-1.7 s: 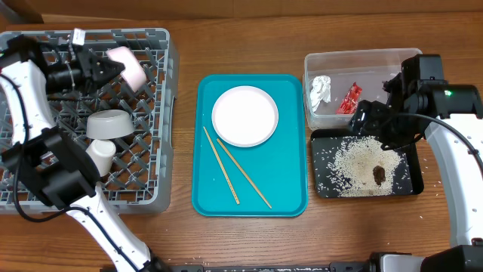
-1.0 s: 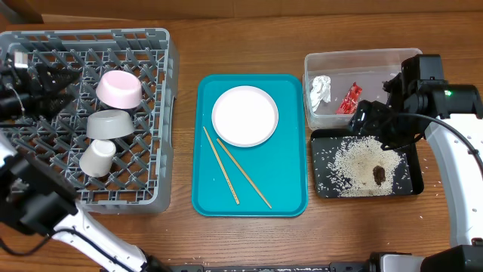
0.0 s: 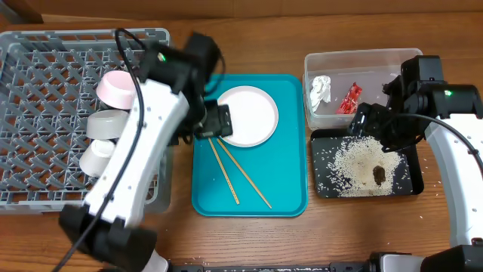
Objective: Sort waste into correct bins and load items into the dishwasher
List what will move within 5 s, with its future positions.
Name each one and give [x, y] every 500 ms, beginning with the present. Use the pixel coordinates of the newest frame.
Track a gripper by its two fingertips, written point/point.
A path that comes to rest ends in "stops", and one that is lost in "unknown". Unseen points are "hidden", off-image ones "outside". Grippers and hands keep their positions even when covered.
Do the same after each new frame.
wooden chopstick: [221, 165] [221, 165] [221, 165] [221, 166] [212, 158] [169, 116] [150, 101] [153, 110] [155, 116] stops
wooden chopstick: [244, 174] [244, 174] [244, 174] [244, 174] [268, 171] [272, 170] [272, 170] [272, 170] [271, 170] [253, 173] [244, 173]
pale pink plate: [244, 116] [244, 116] [244, 116] [244, 116] [256, 112] [259, 111] [259, 111] [259, 111] [259, 111] [254, 110] [251, 110]
robot's left gripper: [179, 142]/[221, 135] [201, 158]/[235, 148] [210, 175]/[237, 171] [224, 182]/[230, 182] [217, 178]/[218, 178] [168, 124]/[168, 124] [153, 125]/[173, 122] [222, 136]/[244, 135] [253, 170]/[274, 171] [247, 172]/[247, 172] [229, 169]/[245, 166]

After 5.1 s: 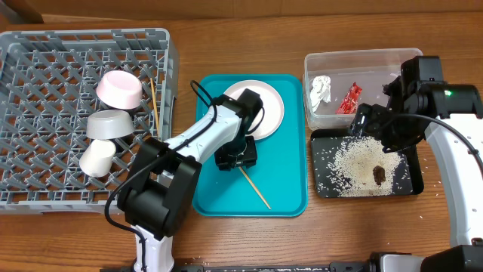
wooden chopstick: [244, 173] [243, 170] [212, 156] [149, 119] [150, 134] stops
pale pink plate: [251, 110] [256, 107] [260, 105] [260, 105] [260, 105] [260, 105] [244, 100] [219, 91] [194, 82] [177, 80] [165, 80]
robot's left gripper: [231, 170]/[247, 167] [242, 170]/[243, 170] [216, 142]/[216, 141] [144, 113]/[152, 112] [184, 108]/[203, 107] [258, 115]/[282, 126] [259, 141]/[265, 145] [267, 120]/[267, 120] [220, 75]/[220, 75] [176, 68]/[176, 68] [167, 68]/[168, 68]

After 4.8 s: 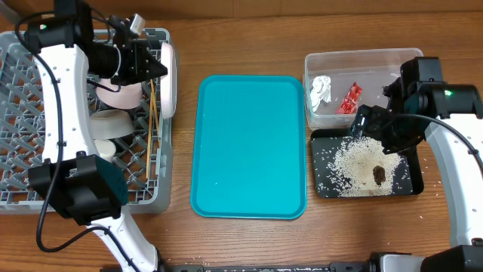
pink bowl: [119, 91] [117, 91] [115, 92] [112, 93] [110, 91] [109, 91] [109, 91] [109, 91] hidden [109, 91] [109, 91]
pale pink plate: [168, 80] [160, 81] [153, 82] [146, 83] [149, 87] [156, 89] [157, 101] stops
robot's left gripper: [166, 71]/[166, 71] [170, 62]/[170, 62] [153, 64]/[153, 64] [152, 77]/[152, 77] [155, 76]/[155, 76] [158, 70]/[158, 70] [155, 75]/[156, 75] [124, 93]/[156, 83] [129, 115]/[171, 109] [113, 146]/[159, 138] [106, 184]/[154, 176]
robot's right gripper: [350, 133]/[384, 145] [350, 133]/[384, 145] [350, 133]/[384, 145] [350, 132]/[384, 144] [350, 132]/[384, 144] [350, 132]/[384, 145] [350, 133]/[384, 145] [347, 107]/[383, 119] [338, 113]/[375, 118] [349, 120]/[387, 127] [366, 151]/[410, 157]

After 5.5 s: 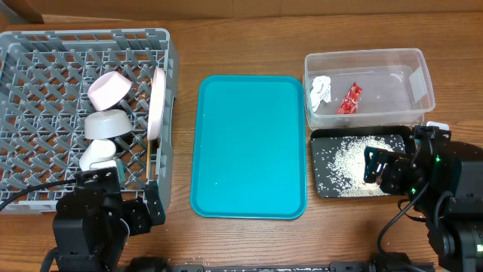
robot's left gripper: [108, 192]/[155, 183] [108, 192]/[156, 184] [108, 192]/[156, 184] [108, 192]/[156, 184] [108, 192]/[156, 184] [107, 193]/[155, 184] [119, 166]/[162, 160] [128, 153]/[169, 151] [136, 161]/[175, 159] stops
robot's right gripper: [366, 151]/[409, 157] [370, 144]/[414, 148] [369, 147]/[413, 143] [353, 153]/[391, 151] stops

